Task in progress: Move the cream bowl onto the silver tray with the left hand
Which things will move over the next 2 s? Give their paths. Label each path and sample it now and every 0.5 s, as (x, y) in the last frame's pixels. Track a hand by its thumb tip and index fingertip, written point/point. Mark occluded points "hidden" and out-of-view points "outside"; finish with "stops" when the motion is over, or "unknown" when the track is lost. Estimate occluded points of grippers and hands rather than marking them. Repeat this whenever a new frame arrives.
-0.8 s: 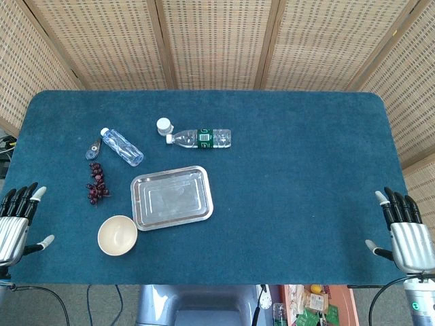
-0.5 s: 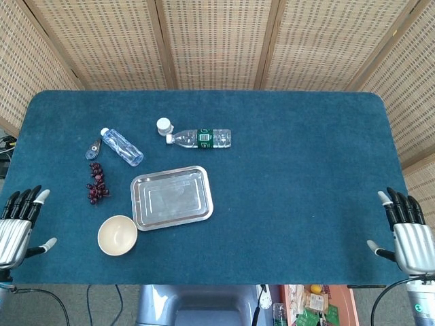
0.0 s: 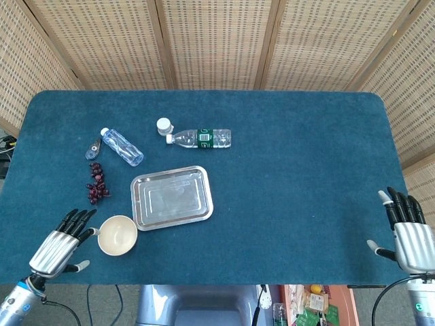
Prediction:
cream bowl: (118, 235) (118, 235) (118, 228) (127, 198) (165, 193)
left robot hand: (88, 262)/(99, 232) (105, 257)/(111, 239) (107, 248)/(111, 234) (118, 217)/(122, 204) (156, 211)/(161, 197)

